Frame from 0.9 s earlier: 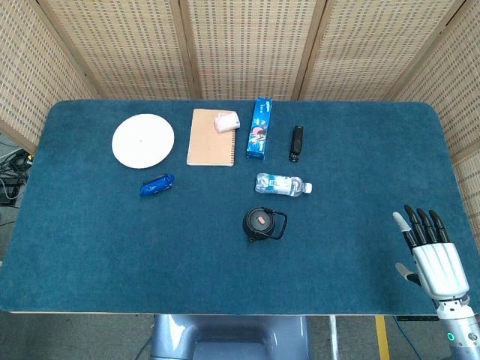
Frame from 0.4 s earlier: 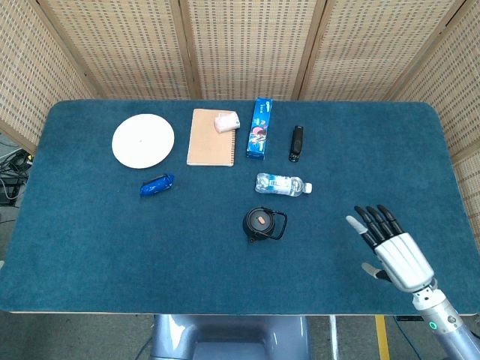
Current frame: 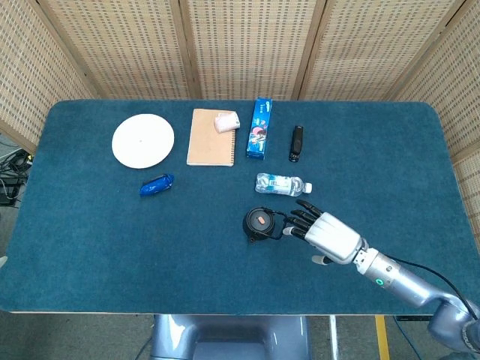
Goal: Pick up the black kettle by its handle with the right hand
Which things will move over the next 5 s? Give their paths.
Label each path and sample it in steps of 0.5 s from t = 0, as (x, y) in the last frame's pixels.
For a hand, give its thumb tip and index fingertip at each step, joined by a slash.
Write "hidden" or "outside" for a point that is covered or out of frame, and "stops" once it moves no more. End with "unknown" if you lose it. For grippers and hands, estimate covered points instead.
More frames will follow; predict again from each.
black kettle: (263, 224) (263, 224) (263, 224) (263, 224) (263, 224) (263, 225) (263, 226) (263, 233) (269, 234) stops
right robot hand: (313, 259)/(285, 232) (297, 251)/(271, 229) (294, 251)/(269, 229) (297, 253)/(271, 232) (299, 253)/(273, 234) (298, 250)/(276, 235) (292, 251)/(269, 232) (279, 252)/(262, 232) (260, 253)/(267, 227) (250, 250)/(270, 226) (255, 232)/(270, 225)

